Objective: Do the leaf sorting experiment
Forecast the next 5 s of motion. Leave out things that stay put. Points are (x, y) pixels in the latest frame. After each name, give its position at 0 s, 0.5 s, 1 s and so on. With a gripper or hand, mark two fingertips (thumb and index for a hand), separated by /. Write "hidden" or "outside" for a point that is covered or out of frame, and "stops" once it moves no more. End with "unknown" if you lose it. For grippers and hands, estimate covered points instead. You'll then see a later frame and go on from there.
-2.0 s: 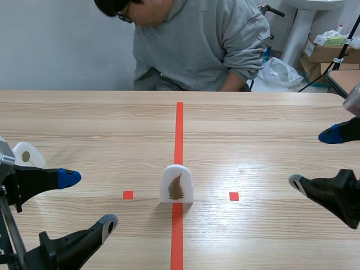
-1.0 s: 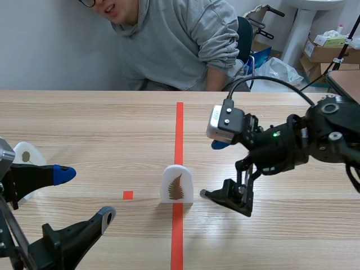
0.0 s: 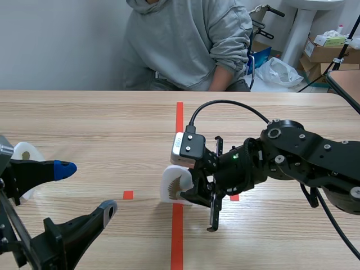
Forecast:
white tablet with fern leaf: (177, 184) (175, 187) (179, 143) (259, 121) (326, 140) (346, 168) (343, 180) (340, 192) stops
robot's right gripper: (180, 189)/(182, 179) (180, 185)/(181, 182) (184, 144)/(185, 141) (262, 120)/(264, 119) (335, 140)/(338, 140) (346, 172)/(349, 172) (346, 192)/(348, 192) (336, 191)/(359, 193) (327, 187)/outside outside (312, 105)/(352, 81)

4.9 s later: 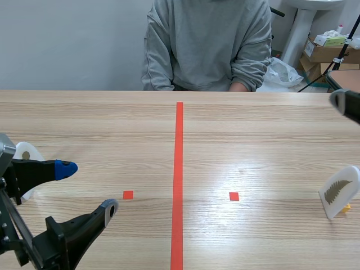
white tablet with leafy sprig: hidden hidden hidden (177, 117) (176, 185) stops
hand on the left: outside outside outside (180, 125)/(167, 132) (191, 184)/(164, 186) (195, 188)/(147, 183) (203, 65)/(201, 74) outside outside outside outside
robot's left gripper: (75, 169)/(112, 200) (75, 169)/(112, 199) (75, 168)/(112, 198) (71, 165)/(108, 194) (58, 156)/(96, 179) (58, 155)/(96, 175) stops
robot's right gripper: (340, 90)/outside (249, 168)/(277, 134) (254, 173)/(283, 143) (286, 190)/(315, 169) (287, 194)/(316, 173) (289, 203)/(318, 179) (289, 203)/(318, 179) (289, 203)/(318, 179) (289, 203)/(318, 179) (288, 200)/(318, 176) (295, 195)/(326, 172)

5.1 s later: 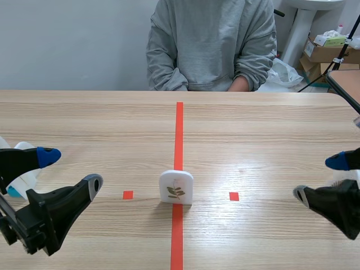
white tablet with leafy sprig: (176, 187) (176, 187) (176, 187) (176, 187) (176, 187) (176, 187) (176, 186) (178, 180) (207, 154) (255, 150) (285, 167)
hand on the left: outside outside outside outside outside outside outside (123, 95)/(111, 98) (117, 96)/(103, 101) (161, 96)/(153, 101) outside
hand on the right: outside outside outside outside outside outside outside (145, 67)/(143, 75) (159, 47)/(156, 55) (183, 73)/(177, 80) outside
robot's right gripper: (300, 185)/(331, 161) (294, 154)/(321, 122) (244, 162)/(260, 119) (192, 185)/(203, 141) (169, 205)/(179, 161) (176, 186)/(180, 171) (178, 180)/(178, 177) (176, 178)/(176, 175) (201, 149)/(202, 147) (271, 141)/(273, 141) (307, 171)/(309, 171)

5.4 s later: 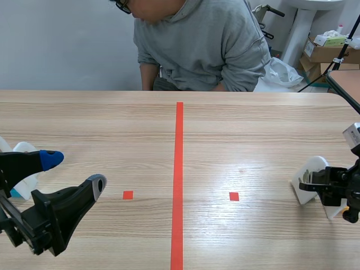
white tablet with fern leaf: (340, 192) (345, 192) (349, 191) stops
maple leaf tablet with green brick: hidden hidden hidden hidden hidden (156, 62) (172, 131) (175, 160) (175, 175) (175, 178) (175, 178)
hand on the left: outside outside outside outside outside (154, 57)/(154, 66) (167, 121)/(169, 128) (174, 115)/(172, 119) (178, 87)/(172, 87) (192, 91)/(183, 94) outside
robot's left gripper: (61, 158)/(99, 176) (61, 158)/(99, 176) (61, 158)/(99, 176) (61, 158)/(99, 176) (61, 158)/(99, 176) (60, 157)/(99, 176) (56, 154)/(94, 172) (49, 148)/(87, 162) stops
robot's right gripper: (315, 175)/(318, 176) (302, 175)/(331, 179) (291, 174)/(336, 178) (313, 115)/outside (307, 107)/(349, 86) (279, 157)/(306, 122) (258, 192)/(284, 159) (274, 189)/(300, 166) stops

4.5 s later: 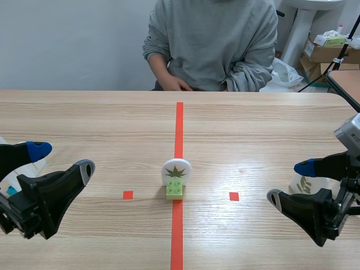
robot's left gripper: (49, 148)/(87, 162) (49, 148)/(87, 162) (49, 148)/(87, 162) (49, 149)/(88, 164) (52, 138)/(91, 160) (80, 152)/(108, 184) (120, 159)/(144, 191) (157, 155)/(182, 185) (165, 153)/(191, 182) (174, 161)/(184, 174) (179, 166)/(179, 167)
robot's right gripper: (274, 189)/(300, 167) (274, 189)/(300, 167) (279, 183)/(306, 161) (279, 183)/(306, 161) (279, 183)/(306, 161) (279, 183)/(306, 161) (272, 183)/(299, 163) stops

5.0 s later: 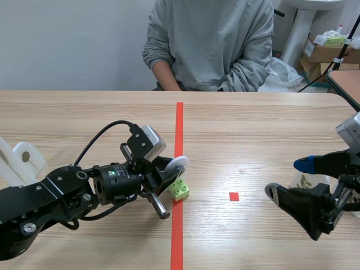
maple leaf tablet with green brick: (177, 178) (182, 164) (128, 127) (56, 134) (42, 156) (41, 179) (44, 180) (47, 182) stops
robot's left gripper: (179, 166)/(179, 167) (184, 154)/(185, 155) (127, 117)/(128, 117) (40, 122)/(41, 122) (34, 151)/(35, 151) (35, 172)/(36, 172) (41, 174)/(42, 174) (36, 178)/(54, 180) (31, 175)/(58, 177) (31, 135)/(61, 142) (54, 121)/(84, 138)

